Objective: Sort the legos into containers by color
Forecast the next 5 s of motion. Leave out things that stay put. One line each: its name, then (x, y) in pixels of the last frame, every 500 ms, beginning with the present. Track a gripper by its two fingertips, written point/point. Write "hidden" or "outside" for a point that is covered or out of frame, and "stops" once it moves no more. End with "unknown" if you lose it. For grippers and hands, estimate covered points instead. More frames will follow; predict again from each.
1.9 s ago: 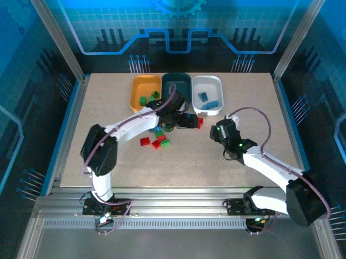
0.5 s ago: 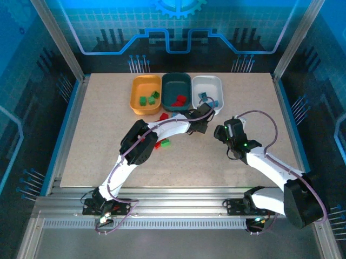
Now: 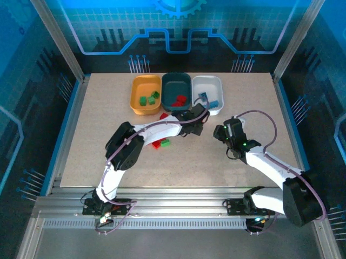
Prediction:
robot's left gripper: (191, 124)/(197, 126) (172, 87)/(177, 87) (166, 93)/(182, 92) (130, 100)/(142, 87) (130, 116)/(135, 99) (133, 116)/(136, 99) (133, 116)/(136, 99) (133, 116)/(136, 99) (133, 116)/(136, 99) (151, 120)/(156, 105) (148, 119)/(154, 103)
robot's right gripper: (219, 129)/(232, 134) (218, 131)/(230, 136) (217, 131)/(230, 136) (183, 137)/(196, 134) (170, 132)/(184, 128) (193, 120)/(208, 121) (193, 117)/(206, 118) (194, 119)/(204, 119) (196, 122)/(205, 122) (180, 96)/(190, 96) (178, 99)/(191, 97)

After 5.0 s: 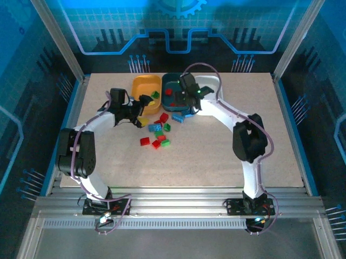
blue lego brick: (155, 127) hidden hidden hidden hidden hidden hidden hidden (207, 101) stops
red lego brick: (156, 144) (156, 144) (156, 144) (156, 144) (156, 144) (156, 144) (156, 144) (156, 144) (156, 144) (152, 148) (148, 152)
robot's left gripper: (148, 119)/(154, 103) (126, 116)/(129, 99) (126, 116)/(129, 99) (126, 116)/(130, 99) (126, 116)/(130, 99) (132, 116)/(136, 100) (150, 122)/(158, 108) (150, 121)/(161, 109) (160, 136)/(177, 134) (161, 142)/(175, 142) (166, 144)/(177, 144)
robot's right gripper: (177, 99)/(190, 98) (147, 128)/(161, 123) (148, 130)/(163, 125) (149, 130)/(162, 126) (151, 130)/(162, 127) (166, 108)/(179, 106) (205, 94)/(219, 96) (200, 103)/(217, 104) (202, 129)/(218, 129) (205, 126)/(221, 128) (205, 127)/(220, 129)

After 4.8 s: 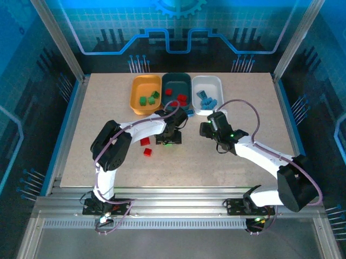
green lego brick: (168, 144) (171, 143) (174, 143) (178, 151) (181, 178) (181, 178) hidden hidden hidden hidden (154, 105)
robot's left gripper: (163, 142)/(175, 142) (167, 145)/(176, 145) (171, 140)/(180, 141) (176, 141)/(182, 142) (173, 141)/(183, 143) (152, 134)/(171, 132) (131, 135)/(147, 127) (131, 139)/(146, 131) (124, 147)/(136, 134) (130, 149)/(140, 136) (136, 156)/(149, 145)
robot's right gripper: (205, 127)/(220, 128) (205, 127)/(220, 129) (205, 127)/(220, 129) (204, 127)/(220, 129) (204, 127)/(219, 129) (187, 157)/(202, 151) (178, 186)/(188, 175) (177, 177)/(180, 174) (153, 110)/(155, 109) (144, 97)/(153, 93) (163, 108)/(174, 104)

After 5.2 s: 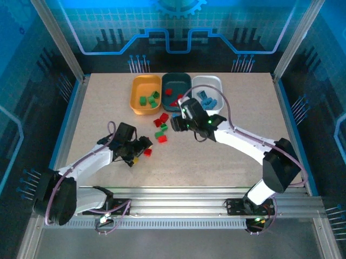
red lego brick: (148, 152) (148, 152) (149, 152) (150, 152) hidden hidden (172, 104) (172, 104) (172, 104) hidden hidden
robot's left gripper: (138, 159)/(150, 147) (140, 149)/(157, 146) (146, 151)/(154, 151) (157, 140)/(163, 141) (174, 96)/(179, 96) (165, 100)/(182, 97) (139, 144)/(156, 143) (137, 145)/(153, 144) (140, 143)/(148, 141) (147, 126)/(155, 125) (169, 100)/(179, 98)
robot's right gripper: (174, 121)/(186, 117) (188, 133)/(201, 129) (193, 139)/(206, 136) (196, 138)/(209, 135) (205, 135)/(220, 134) (204, 135)/(220, 134) (202, 137)/(217, 135) stops

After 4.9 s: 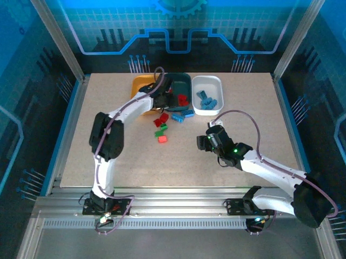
red lego brick: (162, 139) (162, 139) hidden hidden hidden hidden hidden (172, 99) stops
robot's left gripper: (166, 105)/(174, 103) (164, 104)/(181, 102) (152, 143)/(169, 139) (153, 144)/(162, 142) (155, 142)/(162, 142) (172, 114)/(179, 114) (168, 98)/(184, 98) (154, 124)/(170, 124) (152, 135)/(165, 135) (153, 134)/(160, 134) (139, 101)/(146, 100)
robot's right gripper: (201, 138)/(216, 136) (202, 137)/(217, 135) (201, 138)/(216, 137) (201, 139)/(216, 137) (200, 139)/(215, 137) (200, 140)/(215, 138) (200, 139)/(215, 137) (200, 139)/(215, 137) (199, 140)/(214, 138) (191, 140)/(205, 137) (185, 142)/(202, 138)

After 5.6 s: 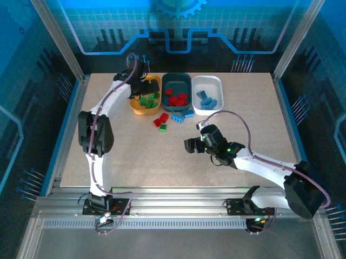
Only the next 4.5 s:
green lego brick: (163, 128) hidden hidden hidden hidden (148, 103) stops
robot's left gripper: (138, 94)/(155, 89) (151, 129)/(167, 128) (158, 129)/(167, 128) (162, 129)/(167, 129) (144, 101)/(149, 99) (140, 98)/(156, 92) (134, 99)/(146, 87) (130, 99)/(140, 86) stops
robot's right gripper: (188, 141)/(204, 137) (189, 140)/(206, 136) (190, 138)/(207, 134) (190, 138)/(207, 134) (190, 138)/(207, 134) (189, 141)/(206, 136) (172, 125)/(188, 123) (171, 119)/(185, 117) (170, 125)/(178, 122) (173, 122)/(176, 120)

